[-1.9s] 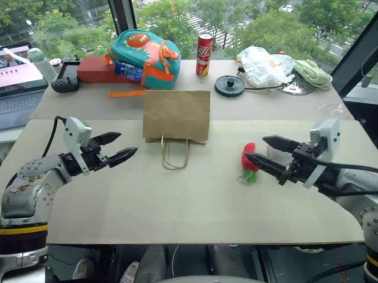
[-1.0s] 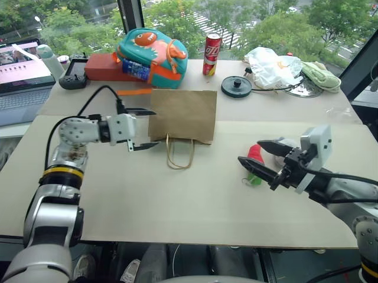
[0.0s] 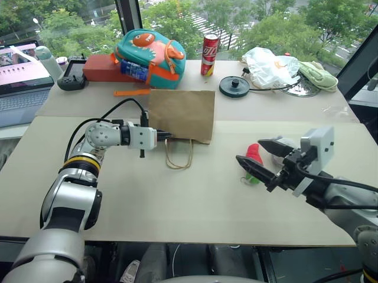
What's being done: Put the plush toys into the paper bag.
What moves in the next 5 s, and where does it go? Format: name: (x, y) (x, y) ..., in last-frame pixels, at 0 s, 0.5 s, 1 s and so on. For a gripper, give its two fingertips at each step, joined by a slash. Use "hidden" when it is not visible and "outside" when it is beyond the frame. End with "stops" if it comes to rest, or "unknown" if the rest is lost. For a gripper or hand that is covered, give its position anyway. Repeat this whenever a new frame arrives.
brown paper bag: (181, 116) (181, 116) (181, 116) (181, 116) (181, 116) (181, 116) (181, 122) (187, 127) (190, 127) stops
left gripper: (172, 134)/(172, 136) (169, 129)/(169, 131) (171, 129)/(170, 138) (172, 129)/(170, 146) (173, 131)/(171, 149) (173, 135)/(173, 139) (174, 133)/(174, 135) (181, 121)/(181, 123) (185, 116)/(185, 119) (188, 114)/(189, 117) (189, 113)/(191, 115)
right gripper: (258, 141)/(236, 156) (255, 141)/(233, 156) (253, 142)/(230, 157) (251, 143)/(228, 158) (249, 144)/(226, 159) (250, 144)/(227, 159) (254, 145)/(231, 161) (225, 154)/(208, 164) (210, 150)/(198, 156) (197, 144)/(188, 150) (190, 139)/(184, 145)

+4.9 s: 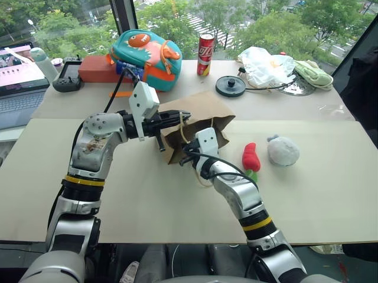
red chili plush toy: (251, 162) (250, 162) (250, 162) (250, 162) (250, 162) (250, 162) hidden hidden (250, 161) (249, 160) (248, 143)
left gripper: (190, 113)/(191, 116) (189, 112)/(190, 115) (188, 112)/(189, 115) (189, 102)/(190, 105) (191, 98)/(193, 101) (190, 97)/(191, 100) (188, 97)/(189, 100) (189, 100)/(190, 103) (190, 102)/(191, 104) stops
right gripper: (189, 140)/(182, 146) (192, 134)/(189, 140) (195, 129)/(196, 135) (200, 138)/(200, 140) (196, 141)/(194, 142) (193, 144)/(191, 147) (214, 146)/(207, 148) (247, 146)/(231, 147) (265, 151)/(244, 155) (256, 159)/(247, 163) (251, 149)/(245, 153)

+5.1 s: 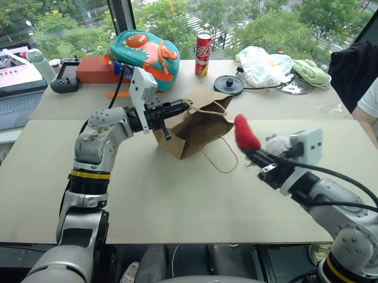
brown paper bag: (193, 124) (190, 121) (188, 121) (186, 122) (185, 124) (186, 124) (188, 125) (189, 125) (188, 130) (188, 133) (189, 134)
red chili plush toy: (248, 139) (202, 130) hidden hidden hidden hidden hidden hidden hidden hidden hidden
round gray plush toy: (281, 150) (283, 150) (282, 150) (281, 150) (279, 149) (272, 144) (265, 139) (234, 136) (209, 137) (204, 139) (204, 139)
left gripper: (192, 101)/(193, 103) (190, 96)/(191, 98) (190, 100)/(191, 103) (189, 105)/(190, 107) (190, 114)/(191, 116) (190, 112)/(192, 115) (191, 111)/(192, 114) (192, 110)/(193, 113) (200, 116)/(200, 119) (205, 120)/(205, 123) (206, 120)/(206, 123)
right gripper: (250, 147)/(244, 150) (207, 136)/(200, 138) (239, 136)/(225, 138) (270, 137)/(251, 138) (288, 137)/(266, 138) (282, 134)/(264, 137) (276, 132)/(261, 136) (246, 131)/(232, 136) (215, 128)/(202, 138) (210, 123)/(196, 138) (222, 129)/(205, 143)

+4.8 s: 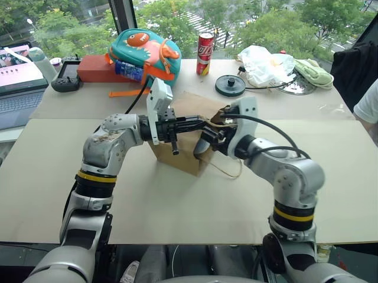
brown paper bag: (188, 134) (189, 134) (189, 134) (190, 133) (192, 135) (195, 139) (198, 143) (200, 145) (201, 144) stops
left gripper: (206, 120)/(206, 123) (206, 120)/(207, 123) (207, 120)/(207, 123) (206, 119)/(207, 123) (202, 117)/(203, 120) (196, 113)/(197, 115) (189, 108)/(190, 110) (184, 109)/(188, 113) (176, 103)/(185, 110) (160, 133)/(170, 145) (164, 138)/(175, 155)
right gripper: (220, 116)/(203, 131) (226, 149)/(209, 162) (222, 165)/(209, 175) (218, 166)/(212, 171) (214, 158)/(211, 161) (208, 146)/(206, 148) (202, 134)/(200, 136) (213, 117)/(201, 126) (229, 89)/(204, 107) (256, 147)/(253, 150) (230, 184)/(227, 186)

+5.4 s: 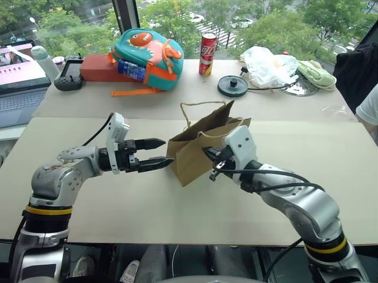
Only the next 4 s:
brown paper bag: (204, 144) (202, 143) (202, 143) (201, 148) (198, 162) (194, 176) (191, 186) (190, 185) (188, 184)
left gripper: (166, 142)/(175, 160) (170, 142)/(182, 162) (174, 139)/(185, 154) (179, 148)/(181, 150) (170, 155)/(173, 159) (162, 162)/(165, 168) (156, 168)/(159, 176) (148, 161)/(150, 172) (141, 153)/(141, 167)
right gripper: (205, 147)/(203, 149) (200, 146)/(198, 148) (197, 146)/(195, 148) (203, 145)/(201, 146) (229, 145)/(227, 147) (256, 146)/(254, 148) (264, 149)/(263, 151) (262, 154)/(260, 156) (259, 158)/(258, 160)

